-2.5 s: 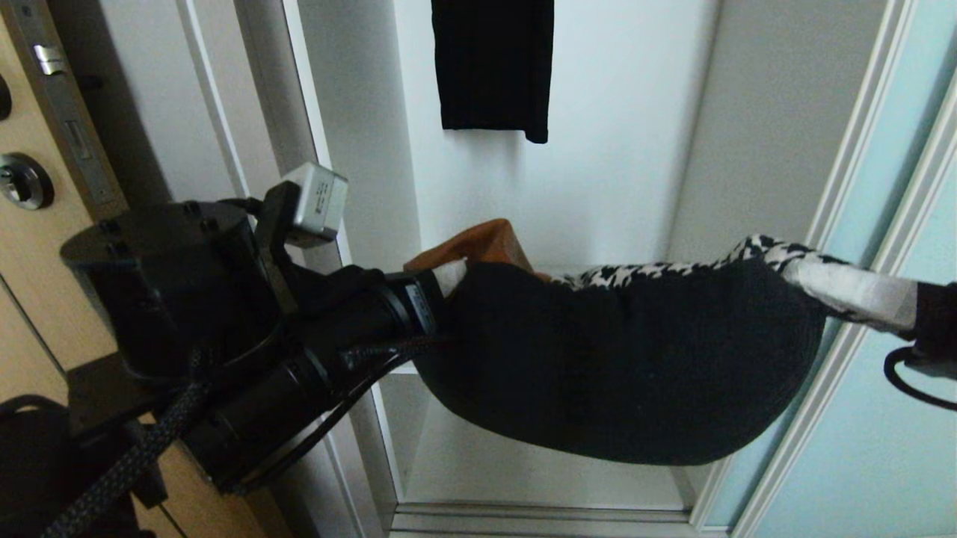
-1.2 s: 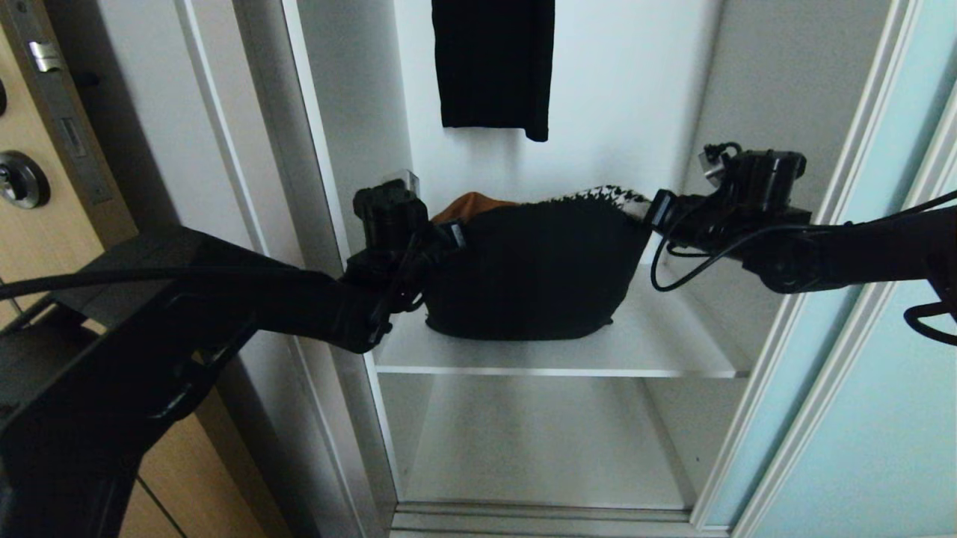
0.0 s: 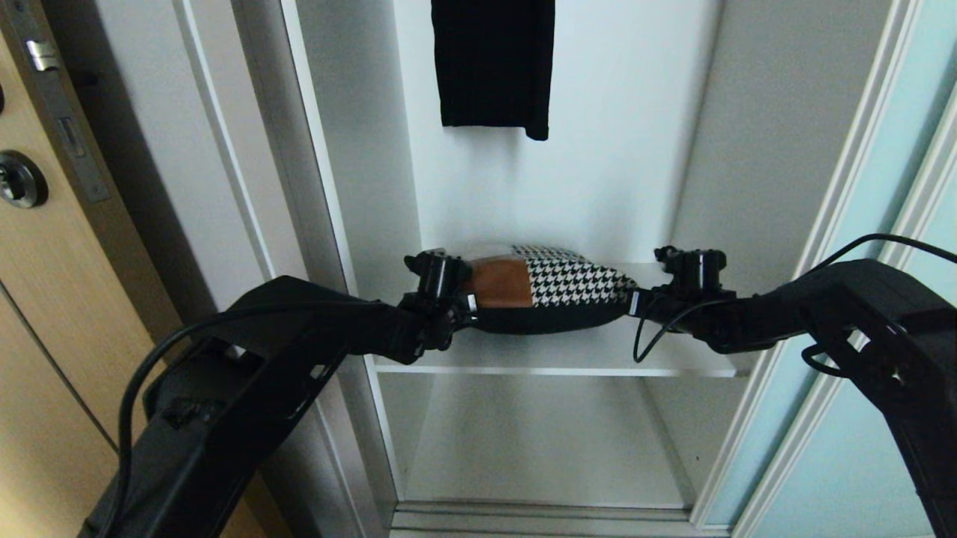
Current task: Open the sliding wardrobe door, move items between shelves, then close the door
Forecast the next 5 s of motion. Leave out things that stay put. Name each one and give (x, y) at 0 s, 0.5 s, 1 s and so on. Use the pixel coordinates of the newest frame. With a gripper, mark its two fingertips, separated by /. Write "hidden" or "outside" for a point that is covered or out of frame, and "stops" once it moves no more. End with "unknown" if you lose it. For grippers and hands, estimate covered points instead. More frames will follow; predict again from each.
robot's left gripper: (444, 299)/(446, 299) (443, 316)/(446, 316) (441, 321)/(445, 321) (426, 314)/(457, 310) (426, 317)/(470, 313) (417, 291)/(475, 286) (350, 285)/(361, 285) (183, 332)/(185, 332) (22, 410)/(25, 409) outside outside
robot's right gripper: (633, 292)/(636, 293) (626, 297)/(629, 297) (625, 305)/(628, 305) (615, 305)/(640, 309) (609, 311)/(646, 317) (634, 312)/(682, 320) (697, 330)/(747, 339) (810, 383)/(811, 383) (941, 492)/(942, 492) outside outside

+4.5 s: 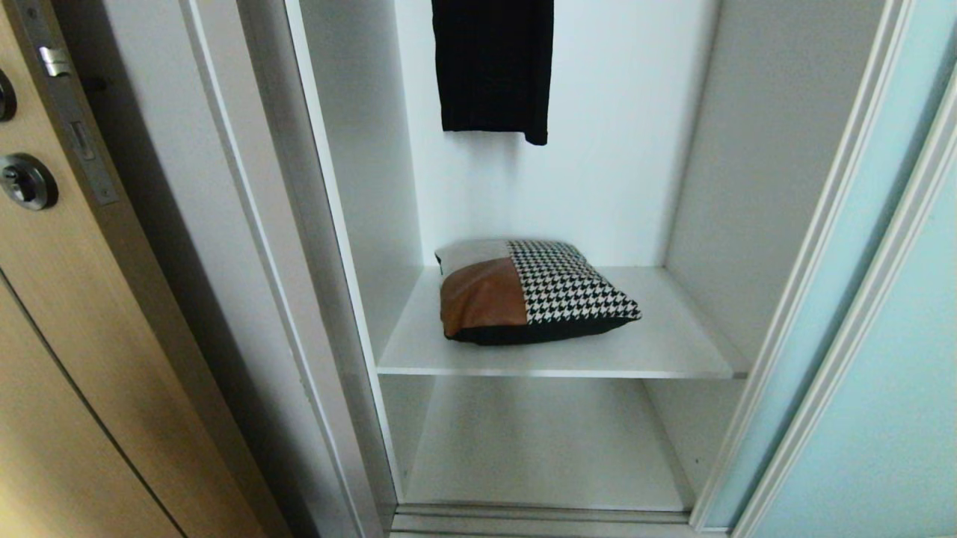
robot's right gripper: outside outside outside outside outside (844, 223)/(844, 223) outside outside outside outside outside

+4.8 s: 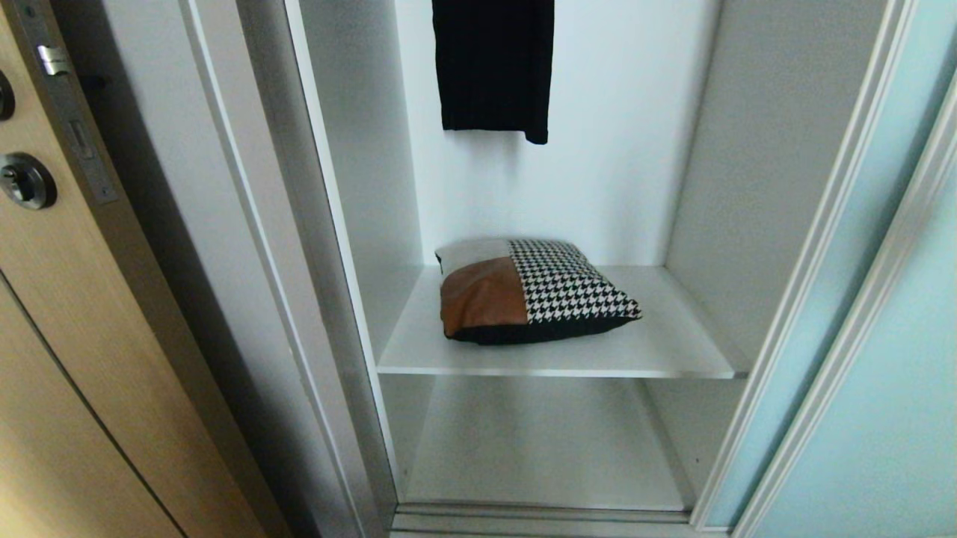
robot's right gripper: outside outside outside outside outside (951, 243)/(951, 244) (922, 242)/(922, 242) (923, 236)/(923, 236) (919, 235)/(920, 236) (907, 241)/(908, 242) (891, 237)/(891, 238)

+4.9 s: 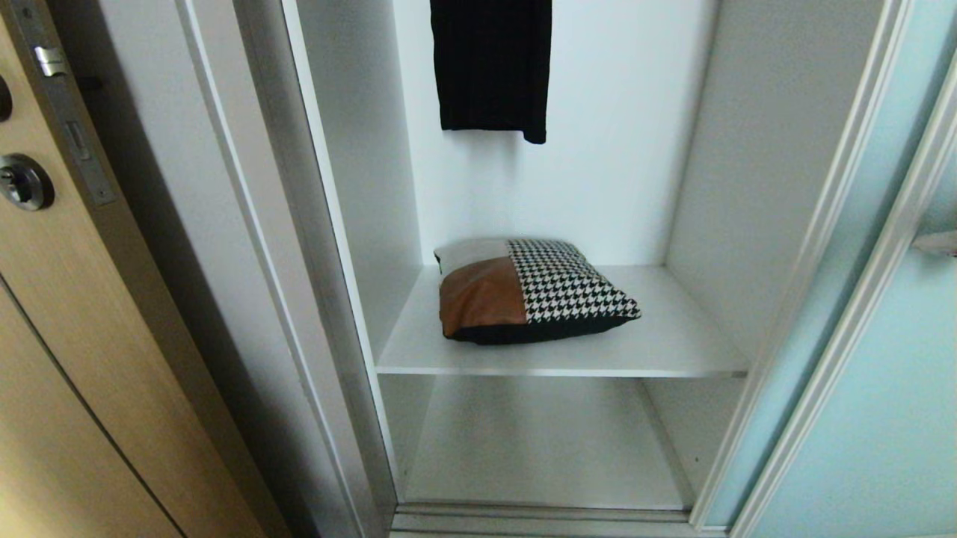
light blue sliding wardrobe door: (881, 380) (873, 353) (854, 311) (828, 297) (810, 289) (798, 285) (794, 284) (795, 284) (795, 284) (794, 283) (784, 280)
robot's right gripper: (893, 237)/(894, 238) (858, 237)/(859, 237) (794, 240)/(794, 241) (739, 244)/(740, 245) (754, 230)/(755, 231) (705, 224)/(706, 224) (676, 224)/(677, 224) (662, 222)/(663, 222) (672, 214)/(673, 215) (674, 216)/(675, 216) (656, 219)/(657, 220)

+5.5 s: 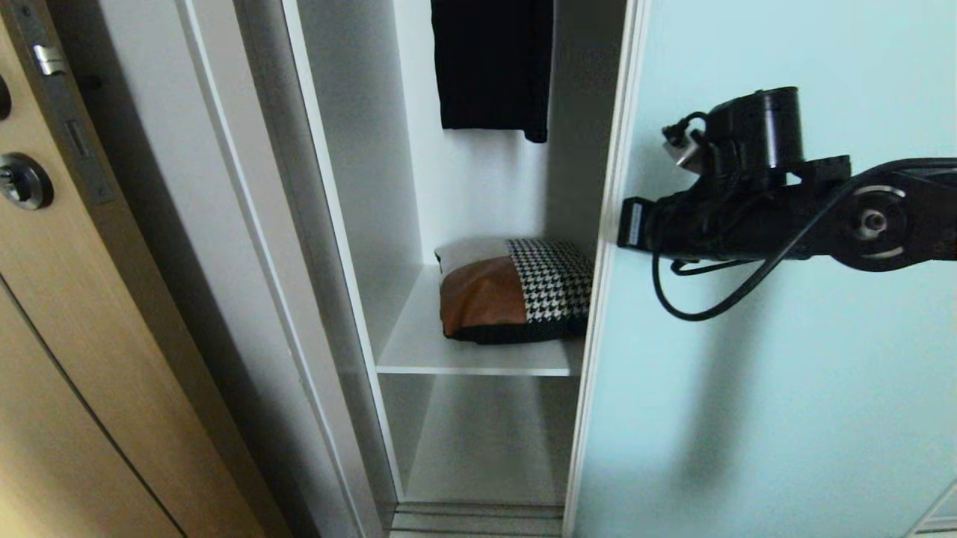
light blue sliding wardrobe door: (775, 276) (755, 272) (737, 267) (730, 267) stops
robot's right gripper: (605, 228)/(606, 228) (555, 235)/(556, 235) (621, 204)/(622, 205) (918, 242)/(919, 242) outside outside outside stops

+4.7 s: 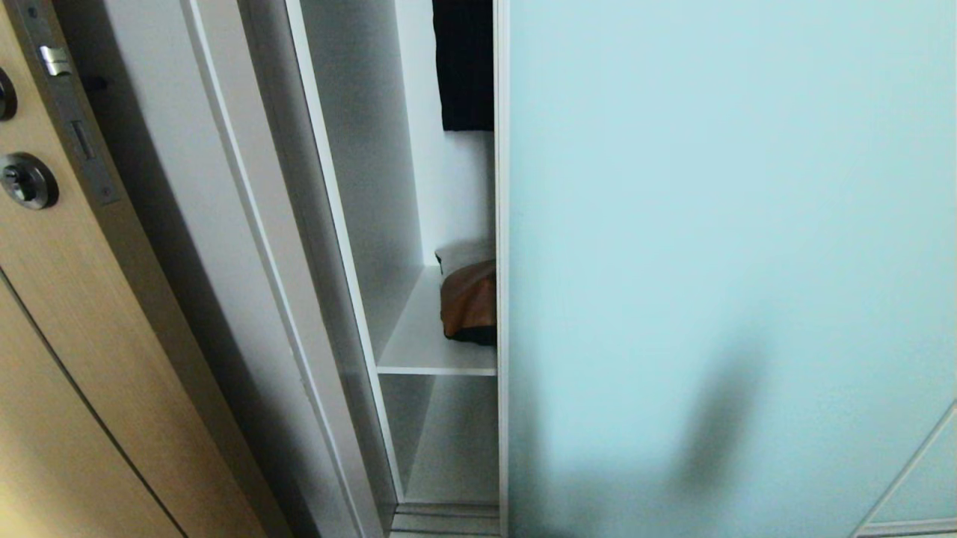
robot's left gripper: outside outside outside (406, 77)/(407, 76) (486, 160)/(487, 159) (509, 179)/(510, 179) (510, 189)/(511, 188) (509, 201)/(510, 201) (527, 205)/(528, 205) (525, 215)/(526, 214) (516, 217)/(517, 217)

